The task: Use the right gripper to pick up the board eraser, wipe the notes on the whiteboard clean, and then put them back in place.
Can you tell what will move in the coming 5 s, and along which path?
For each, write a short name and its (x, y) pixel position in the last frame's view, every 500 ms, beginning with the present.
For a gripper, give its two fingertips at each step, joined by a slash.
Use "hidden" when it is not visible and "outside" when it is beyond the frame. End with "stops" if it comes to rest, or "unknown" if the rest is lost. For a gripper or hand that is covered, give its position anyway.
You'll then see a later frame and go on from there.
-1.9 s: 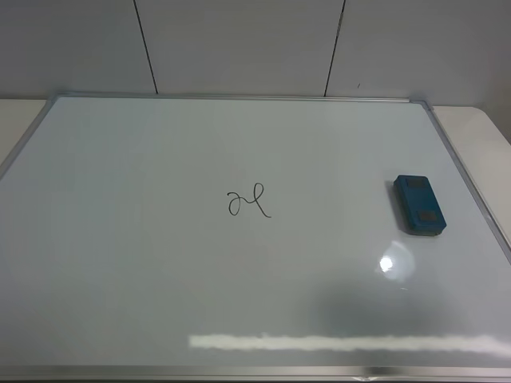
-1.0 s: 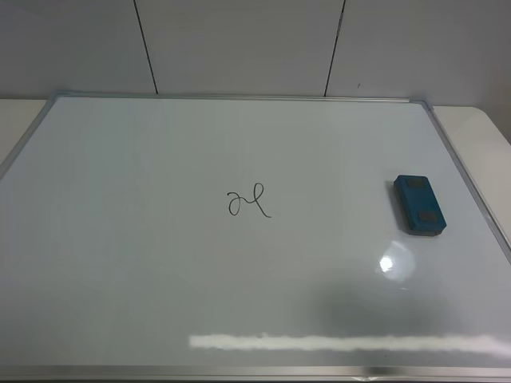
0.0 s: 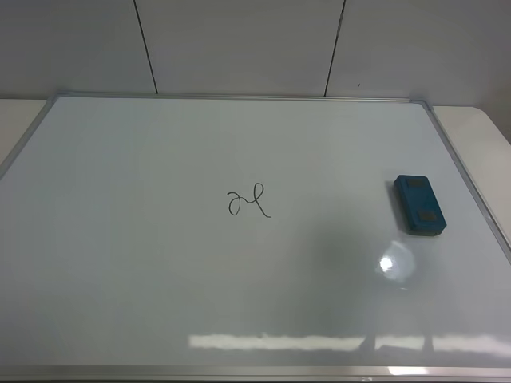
blue board eraser: (420, 205) (420, 205) (420, 205) (420, 205) (420, 205) (421, 206) (423, 207) (432, 209) (414, 185) (366, 168) (319, 166)
black robot gripper: outside outside outside (442, 180)/(503, 187) (417, 188)/(486, 194) (409, 196)/(473, 201) (405, 204)/(460, 208) (414, 208)/(454, 210) (396, 185)/(431, 182) (350, 170)/(379, 160) (307, 172)/(327, 155)

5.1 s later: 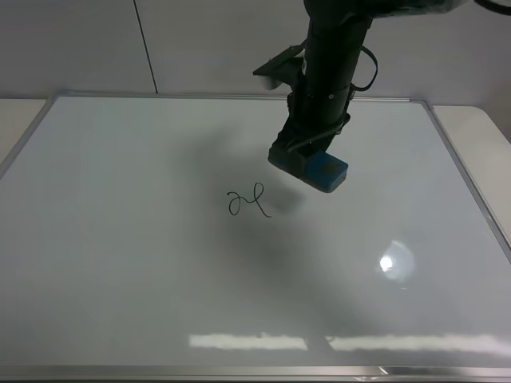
blue board eraser: (311, 166) (265, 190) (236, 217) (238, 214) (254, 201) (290, 179) (271, 185) (210, 228) (221, 218) (261, 178) (317, 173)
black robot gripper: (300, 173)/(319, 155) (256, 198)/(270, 178) (228, 228)/(240, 206) (228, 225)/(242, 204) (245, 211)/(260, 191) (281, 187)/(298, 170) (263, 196)/(275, 176) (207, 243)/(213, 218) (213, 233)/(225, 209) (245, 192)/(272, 171) (295, 181)/(333, 168)

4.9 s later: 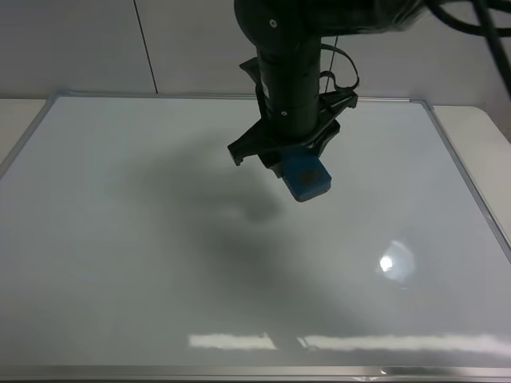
blue board eraser: (300, 168) (369, 189) (409, 202) (420, 216) (420, 221) (419, 221) (419, 222) stops
black robot gripper: (279, 177)/(315, 163) (347, 192)/(389, 186) (387, 202)/(430, 201) (399, 216)/(440, 215) (399, 222)/(438, 220) (397, 218)/(441, 215) (401, 202)/(458, 200) (404, 185)/(475, 184) (444, 154)/(498, 154) (497, 116)/(509, 118) outside

